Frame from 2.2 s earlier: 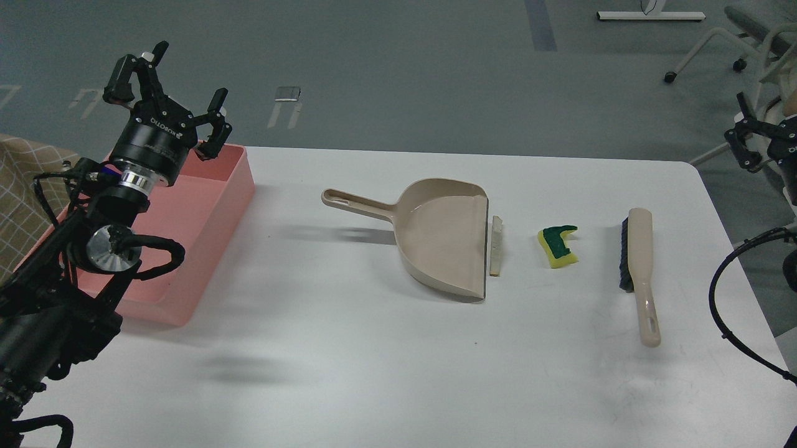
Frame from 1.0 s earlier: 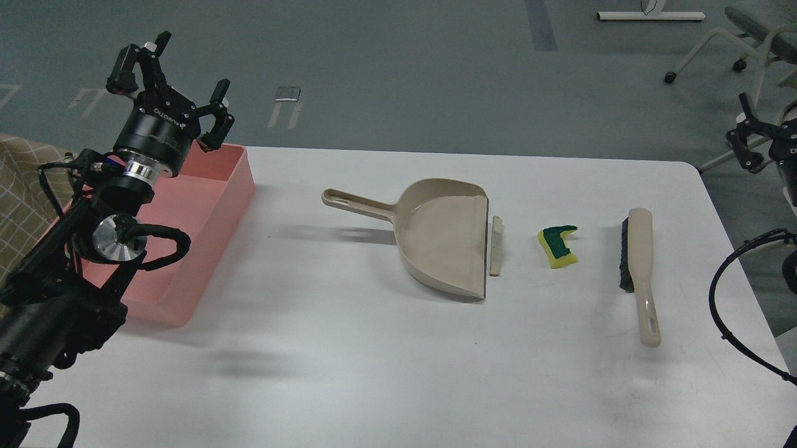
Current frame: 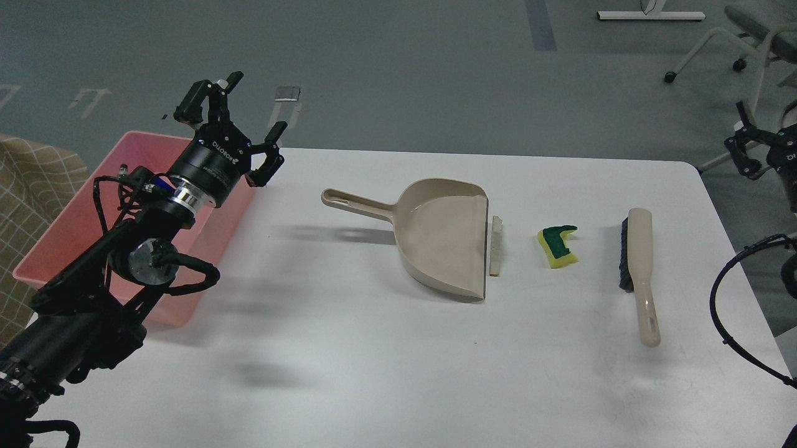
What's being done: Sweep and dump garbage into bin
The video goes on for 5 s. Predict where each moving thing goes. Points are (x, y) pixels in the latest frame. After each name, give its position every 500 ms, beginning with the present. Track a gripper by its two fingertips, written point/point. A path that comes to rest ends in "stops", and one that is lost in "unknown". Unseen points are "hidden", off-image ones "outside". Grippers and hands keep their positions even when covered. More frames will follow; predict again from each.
beige dustpan: (430, 233) (430, 233) (430, 233) (430, 233) (430, 233) (430, 233) (433, 222) (438, 205) (441, 213) (444, 220) (441, 222)
piece of sliced bread: (497, 245) (497, 245) (497, 245) (497, 245) (497, 245) (497, 245) (509, 239) (528, 229) stops
robot's left gripper: (239, 77)/(280, 121) (286, 95)/(323, 144) (331, 164)/(346, 209) (332, 185)/(339, 224) (337, 184)/(341, 222) (348, 186)/(349, 204) (355, 197)/(355, 197) (352, 190)/(352, 190) (359, 190)/(359, 190) (360, 196)/(360, 196) (355, 198)/(355, 198)
robot's right gripper: outside/(749, 99) outside/(753, 114) outside/(758, 124) outside/(770, 131) outside/(774, 131) outside/(773, 134) outside/(773, 135) outside (731, 208)/(770, 235) (648, 262)/(693, 281) (619, 275)/(653, 288)

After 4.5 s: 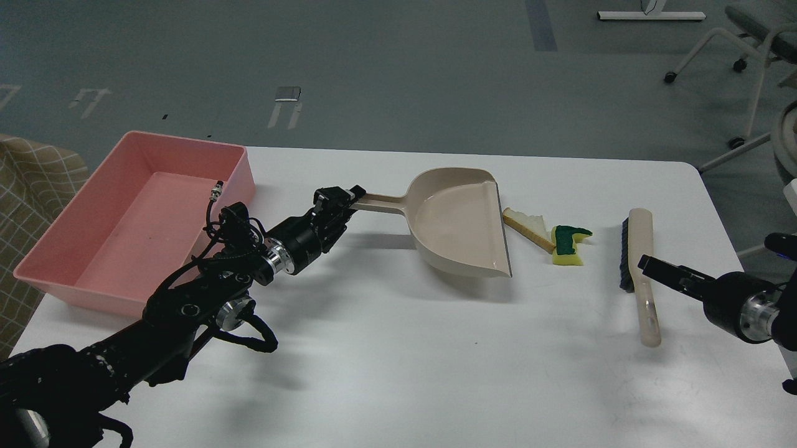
beige dustpan: (443, 220) (441, 222) (438, 224) (435, 226) (432, 230) (433, 231) (425, 229) (420, 229) (418, 230) (420, 230) (418, 218)
beige hand brush: (640, 270) (636, 271) (633, 271) (624, 264) (604, 244) (595, 242) (602, 241) (617, 262) (562, 260) (497, 243) (498, 206)
yellow and green sponge piece: (569, 245) (569, 245) (569, 245) (568, 245) (565, 244) (559, 244) (559, 243) (572, 247) (537, 250) (471, 237) (434, 224)
piece of sliced bread: (528, 229) (528, 229) (528, 229) (528, 229) (527, 229) (521, 231) (513, 231) (512, 231) (505, 228) (474, 211) (444, 193)
robot's left gripper: (360, 196)/(360, 196) (355, 198)/(355, 198) (355, 202)/(355, 202) (352, 202)/(352, 202) (355, 212)/(355, 212) (354, 215)/(354, 215) (343, 202)/(343, 202) (342, 204)/(342, 204) (343, 201)/(343, 201) (346, 200)/(346, 200) (345, 194)/(345, 194)
robot's right gripper: (644, 262)/(689, 280) (621, 276)/(649, 287) (628, 288)/(628, 288) (621, 281)/(621, 281) (600, 258)/(600, 258) (585, 261)/(585, 261) (605, 256)/(605, 256) (618, 281)/(618, 281) (554, 279)/(554, 279) (481, 264)/(481, 264) (456, 228)/(456, 228)

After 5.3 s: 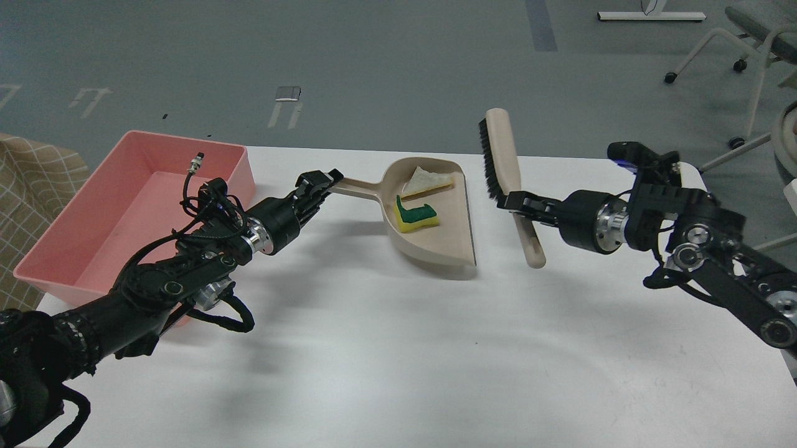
beige dustpan: (416, 209) (410, 107) (261, 80) (166, 116) (95, 139) (59, 168) (83, 141) (188, 39) (414, 141) (436, 211) (444, 239)
beige hand brush: (509, 180) (629, 225) (655, 244) (656, 241) (668, 234) (669, 237) (669, 239) (695, 223) (758, 225) (680, 244) (624, 258)
yellow and green sponge piece: (416, 215) (413, 123) (262, 105) (165, 139) (101, 163) (98, 209) (170, 252) (163, 263) (163, 263) hidden (163, 263)
piece of sliced bread: (426, 183) (421, 86) (271, 69) (174, 104) (109, 124) (94, 162) (209, 206) (209, 218) (209, 218) hidden (209, 218)
robot's left gripper: (336, 178)/(336, 178) (310, 103)/(310, 103) (150, 92)/(150, 92) (43, 118)/(43, 118) outside outside outside outside (322, 110)/(322, 110) (360, 186)/(360, 186) (363, 202)/(363, 202)
robot's right gripper: (502, 206)/(502, 206) (615, 245)/(615, 245) (642, 262)/(642, 262) (641, 259)/(641, 259) (652, 252)/(652, 252) (651, 252)/(651, 252) (652, 257)/(652, 257) (686, 234)/(686, 234) (744, 247)/(744, 247) (663, 270)/(663, 270) (611, 281)/(611, 281)

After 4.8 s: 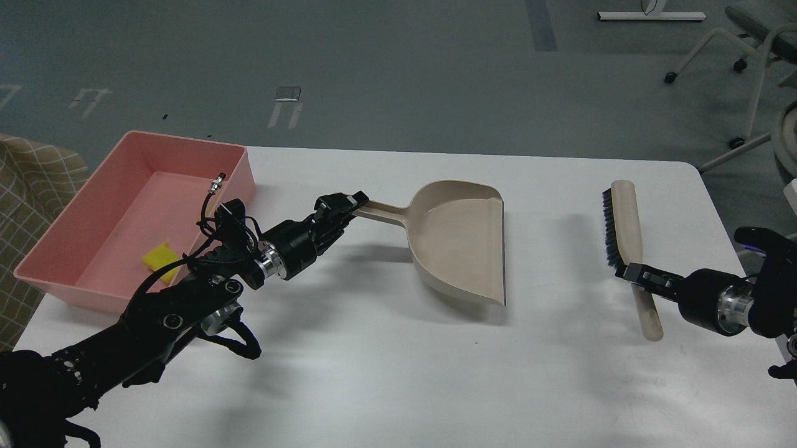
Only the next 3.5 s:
beige hand brush: (629, 253) (615, 266) stops
robot's left gripper: (362, 202)/(362, 202) (363, 200)/(361, 207) (355, 192)/(346, 220) (327, 173)/(321, 203) (313, 161)/(308, 193) (287, 129)/(287, 167) (227, 55)/(255, 102) outside/(171, 35)
robot's right gripper: (619, 274)/(619, 274) (609, 287)/(609, 287) (606, 292)/(611, 295) (600, 285)/(619, 295) (604, 270)/(641, 289) (669, 176)/(696, 207) (699, 73)/(658, 126) (712, 18)/(643, 66)

